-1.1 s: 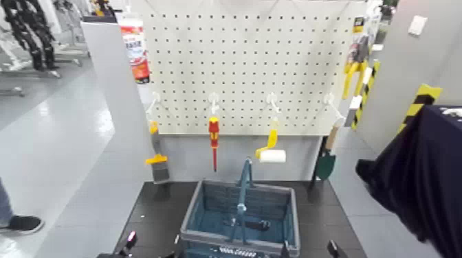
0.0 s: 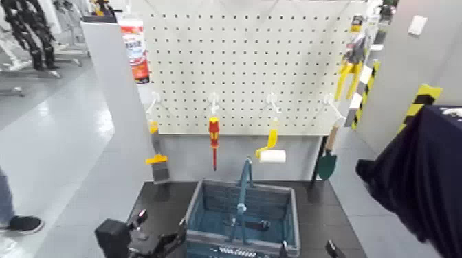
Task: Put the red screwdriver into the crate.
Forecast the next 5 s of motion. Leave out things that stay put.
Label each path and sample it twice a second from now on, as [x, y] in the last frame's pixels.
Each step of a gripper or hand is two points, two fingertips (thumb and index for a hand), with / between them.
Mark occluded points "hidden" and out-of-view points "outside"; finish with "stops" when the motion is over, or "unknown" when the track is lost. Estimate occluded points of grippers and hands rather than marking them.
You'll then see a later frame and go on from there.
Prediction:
human hand: outside outside outside outside outside outside outside outside [17, 133]/[12, 138] [14, 142]/[16, 144] outside
robot's left gripper: [147, 214]/[185, 222] [158, 191]/[192, 201] [165, 172]/[197, 185] [173, 156]/[203, 170] [180, 145]/[208, 160] [189, 135]/[214, 151] [198, 128]/[222, 143] [206, 126]/[225, 138] [213, 128]/[219, 132] stops

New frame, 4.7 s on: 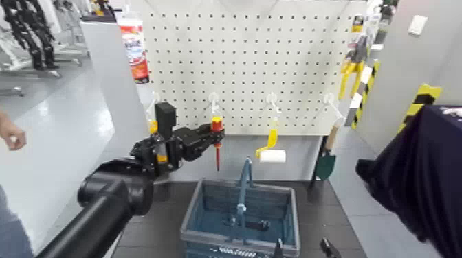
red screwdriver: [217, 140] [218, 138] [217, 151] [216, 165] [222, 185] [226, 202] [224, 210] [221, 218] [219, 223] stops
human hand: [12, 148]/[19, 148] outside outside outside outside outside outside outside [7, 143]/[4, 148] [5, 145]/[7, 146] [8, 145]/[14, 144]
robot's left gripper: [216, 128]/[222, 132] [217, 125]/[223, 129] [212, 133]/[219, 137] [213, 154]/[220, 157] [219, 177]/[226, 178] [220, 190]/[229, 189] [209, 190]/[232, 188] [195, 178]/[224, 180] [175, 172]/[211, 179] [155, 202]/[195, 208] [139, 230]/[182, 233]

